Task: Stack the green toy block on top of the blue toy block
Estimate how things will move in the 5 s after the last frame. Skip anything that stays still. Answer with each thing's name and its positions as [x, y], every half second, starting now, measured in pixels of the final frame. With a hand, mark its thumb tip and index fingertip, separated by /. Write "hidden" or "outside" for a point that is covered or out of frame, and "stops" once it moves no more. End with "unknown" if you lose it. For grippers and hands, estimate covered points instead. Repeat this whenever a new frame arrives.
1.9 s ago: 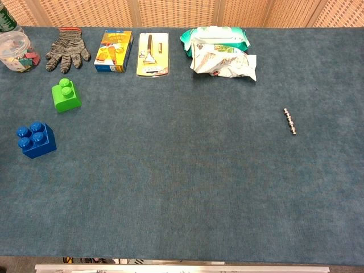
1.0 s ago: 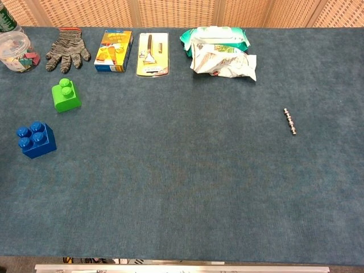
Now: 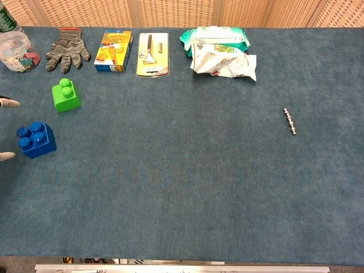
blue toy block: [37, 140] [37, 140] [39, 139] [49, 136] [74, 133] [106, 135] [118, 129] [118, 127] [119, 125] stops
left robot hand: [14, 155]/[19, 104] [29, 155]/[33, 111] [34, 155]/[39, 119] [46, 151]/[49, 117] [71, 148]/[76, 116] [102, 149]/[109, 117] [115, 143]/[119, 111] [115, 140]/[119, 110] [105, 132]/[111, 92] [83, 115]/[89, 73] [74, 106]/[77, 62]

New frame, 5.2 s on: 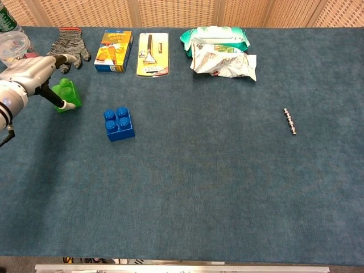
green toy block: [67, 96] [67, 96] [67, 96] [67, 96] [69, 94] [76, 91] [83, 93] [95, 100] [106, 106] [113, 109] [114, 112]
left robot hand: [75, 106]/[76, 60] [72, 110]/[75, 65] [64, 107]/[67, 75] [67, 107]/[65, 78] [69, 107]/[66, 77] [74, 105]/[74, 72] [80, 109]/[81, 73] [92, 117]/[95, 81] [104, 122]/[106, 87] [110, 125]/[112, 90] [112, 127]/[114, 93]

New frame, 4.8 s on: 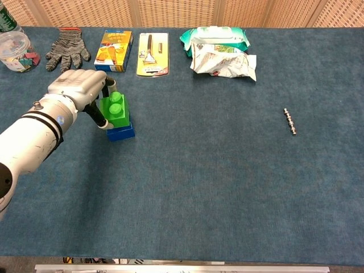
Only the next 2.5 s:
green toy block: [115, 110] [114, 114] [115, 117] stops
left robot hand: [113, 126]/[114, 92] [111, 129]/[113, 95] [113, 132]/[114, 98] [113, 130]/[118, 91] [106, 118]/[112, 73] [97, 101]/[99, 52]

